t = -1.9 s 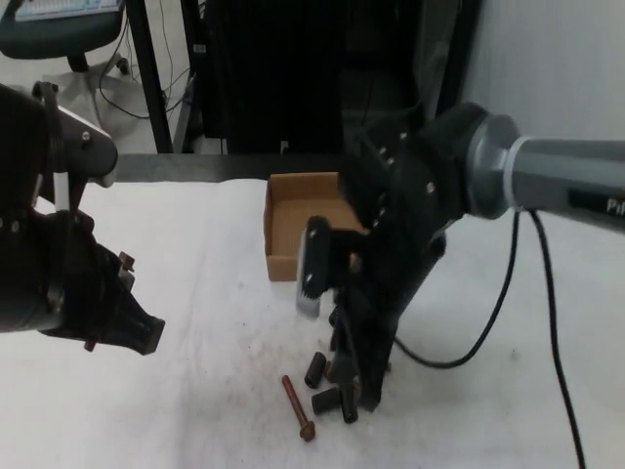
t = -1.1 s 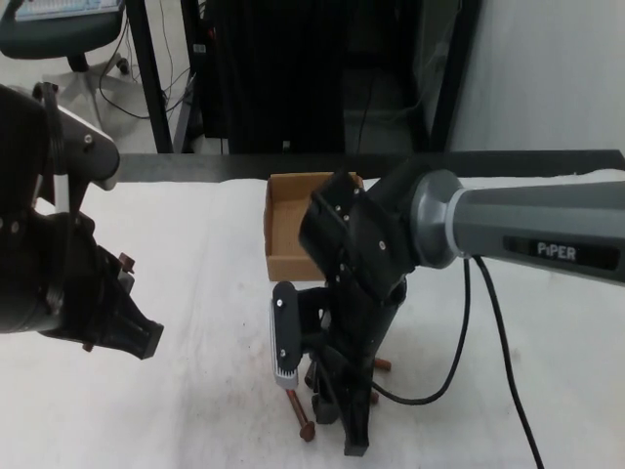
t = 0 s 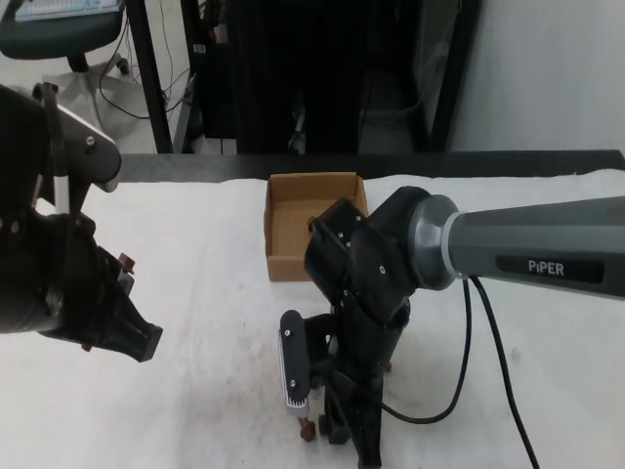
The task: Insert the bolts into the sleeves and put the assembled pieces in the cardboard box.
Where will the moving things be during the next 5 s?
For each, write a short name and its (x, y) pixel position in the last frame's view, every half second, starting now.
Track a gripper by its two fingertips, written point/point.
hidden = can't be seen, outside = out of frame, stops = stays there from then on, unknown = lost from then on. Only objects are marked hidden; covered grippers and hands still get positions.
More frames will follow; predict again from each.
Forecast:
rusty bolt: (107, 302) (107, 302) (108, 302) (198, 104) (264, 4) (295, 52) (314, 82) (325, 92) (340, 118) (340, 124) (336, 121)
black sleeve: hidden hidden (307, 352) (337, 150) (351, 166) (333, 194) (324, 203) (324, 199) (326, 185) (328, 178) (327, 184)
left gripper: (119, 284)/(113, 300) (119, 284)/(113, 300) (119, 284)/(113, 300) (205, 70)/(205, 92) (266, 0)/(268, 6) (302, 27)/(304, 43) (325, 45)/(327, 66) (336, 56)/(336, 79) (353, 87)/(352, 110) (355, 96)/(354, 119) (351, 92)/(349, 115)
right gripper: (322, 391)/(334, 435) (323, 394)/(331, 430) (300, 347)/(311, 376) (333, 156)/(338, 184) (348, 171)/(345, 195) (331, 197)/(326, 222) (321, 206)/(314, 233) (322, 201)/(314, 228) (325, 186)/(315, 215) (327, 179)/(316, 208) (325, 185)/(315, 213)

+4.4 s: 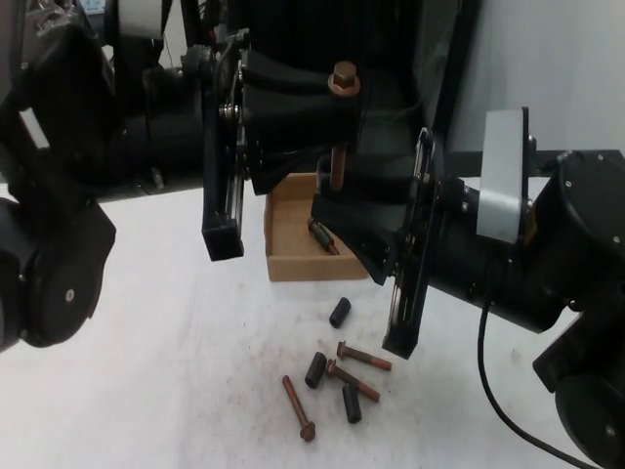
rusty bolt: (341, 125) (337, 122) (333, 118) (329, 117) (325, 118) (323, 119) (324, 129) (324, 160) (331, 182) (337, 204) (342, 171)
black sleeve: (328, 177) (327, 182) (326, 188) (325, 190) (326, 186) (325, 184) (322, 187) (323, 184) (330, 191) (336, 197) (341, 163)
left gripper: (356, 97)/(355, 119) (352, 93)/(350, 116) (347, 89)/(345, 112) (342, 87)/(341, 111) (337, 89)/(335, 112) (334, 91)/(332, 113) (336, 102)/(334, 123) (326, 119)/(325, 140) (288, 65)/(292, 85) (250, 11)/(259, 31) (224, 148)/(227, 171)
right gripper: (327, 178)/(316, 207) (326, 183)/(315, 212) (324, 189)/(314, 218) (324, 191)/(314, 219) (324, 187)/(315, 215) (324, 185)/(315, 213) (321, 187)/(311, 214) (322, 182)/(313, 209) (327, 188)/(320, 212) (332, 193)/(327, 215) (336, 158)/(335, 178)

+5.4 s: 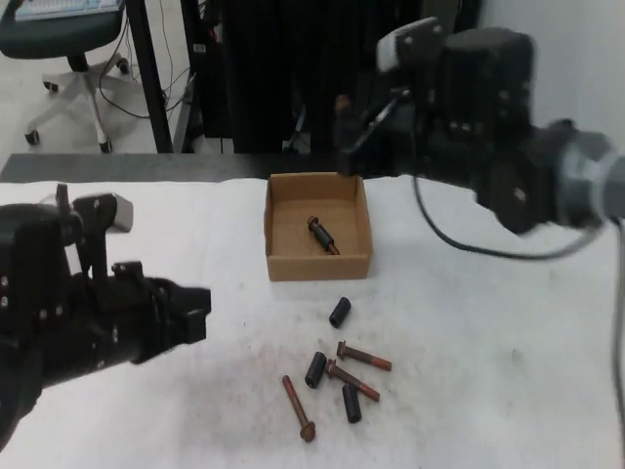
rusty bolt: (346, 135) (323, 180) (326, 217) (348, 222) (348, 222) (348, 222) hidden hidden (348, 222) stops
black sleeve: (345, 127) (321, 174) (323, 209) (346, 214) (346, 214) (346, 214) hidden hidden (346, 214) stops
bolt with black sleeve: (323, 236) (323, 236) (323, 236) (312, 246) stops
left gripper: (206, 296)/(201, 322) (220, 313)/(218, 324) (224, 315)/(223, 327) (223, 310)/(222, 322) (248, 271)/(248, 286) (235, 287)/(235, 322) (231, 310)/(230, 347) (227, 333)/(225, 371) stops
right gripper: (340, 122)/(342, 140) (313, 171)/(311, 185) (315, 202)/(307, 216) (317, 142)/(326, 168) (345, 93)/(348, 123) (384, 220)/(376, 253) (370, 274)/(374, 303) (355, 327)/(371, 354) (359, 343)/(367, 368) (360, 351)/(360, 369) (359, 343)/(357, 359)

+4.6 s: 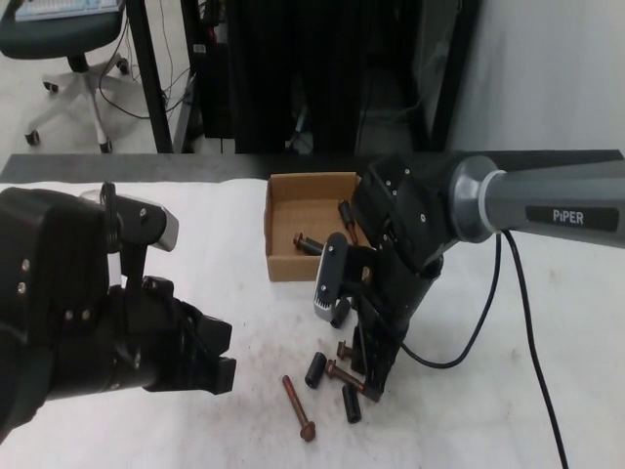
rusty bolt: (363, 357) (363, 347) (363, 337) (402, 276) (467, 182) (523, 195) (517, 199) (515, 205) stops
left gripper: (227, 333)/(225, 371) (227, 333)/(225, 371) (227, 333)/(225, 371) (248, 301)/(255, 339) (281, 248)/(304, 286) (327, 287)/(353, 296) (327, 305)/(352, 319) (327, 309)/(349, 322) (327, 313)/(346, 327) stops
right gripper: (360, 352)/(358, 368) (359, 341)/(356, 357) (357, 330)/(354, 345) (395, 266)/(390, 281) (459, 166)/(450, 183) (509, 167)/(507, 185) (502, 170)/(501, 190) (500, 176)/(500, 195) stops

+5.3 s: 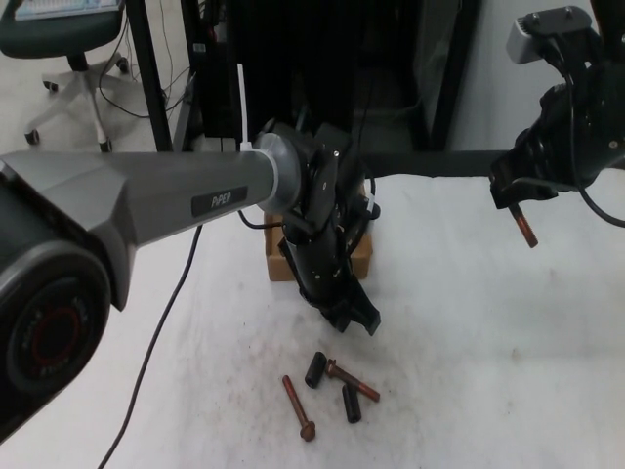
rusty bolt: (514, 210) (514, 210) (480, 127) (412, 6) (317, 39) (296, 72) (274, 106) (268, 117) (268, 130) (269, 157) (275, 204)
black sleeve: (340, 312) (359, 293) (332, 162) (275, 154) (280, 224) (277, 217) (273, 210) (272, 204) (271, 193) (270, 183) (275, 188)
left gripper: (329, 316)/(344, 327) (348, 300)/(362, 313) (322, 167)/(338, 179) (270, 159)/(285, 181) (275, 229)/(293, 254) (272, 222)/(289, 250) (269, 214)/(286, 247) (268, 206)/(285, 240) (267, 193)/(285, 227) (266, 183)/(285, 216) (270, 185)/(289, 216)
right gripper: (499, 181)/(499, 199) (499, 181)/(499, 199) (484, 129)/(481, 146) outside (316, 0)/(311, 18) (292, 32)/(286, 53) (268, 65)/(262, 89) (262, 75)/(254, 99) (259, 86)/(249, 117) (256, 89)/(244, 132) (271, 47)/(258, 97)

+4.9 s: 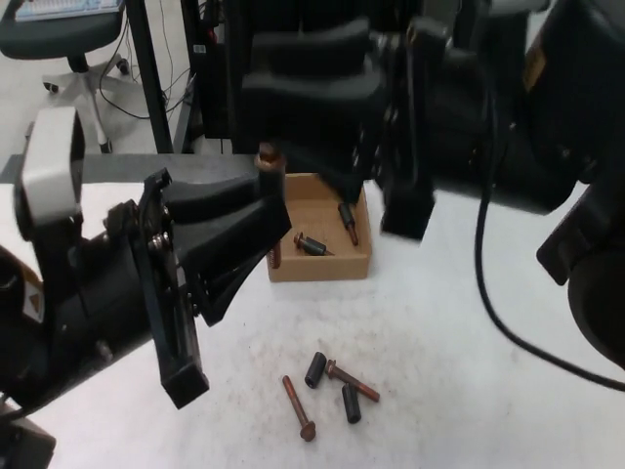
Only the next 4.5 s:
rusty bolt: (272, 206) (287, 196) (302, 187) (312, 187) (313, 203) (314, 218) (314, 225) (314, 225) (314, 225) hidden
black sleeve: (271, 190) (288, 184) (305, 178) (315, 180) (316, 197) (317, 213) (317, 220) (317, 220) (317, 220) hidden
left gripper: (268, 186)/(286, 219) (282, 181)/(299, 205) (296, 177)/(312, 191) (305, 174)/(320, 183) outside outside outside (177, 283)/(192, 361) (172, 287)/(190, 381) (166, 273)/(184, 373)
right gripper: (259, 51)/(245, 102) (319, 31)/(309, 76) (378, 12)/(373, 51) (417, 16)/(414, 51) (424, 55)/(420, 92) (432, 94)/(426, 132) (406, 219)/(409, 258) (365, 366)/(379, 405) (349, 364)/(358, 400) (329, 335)/(336, 367)

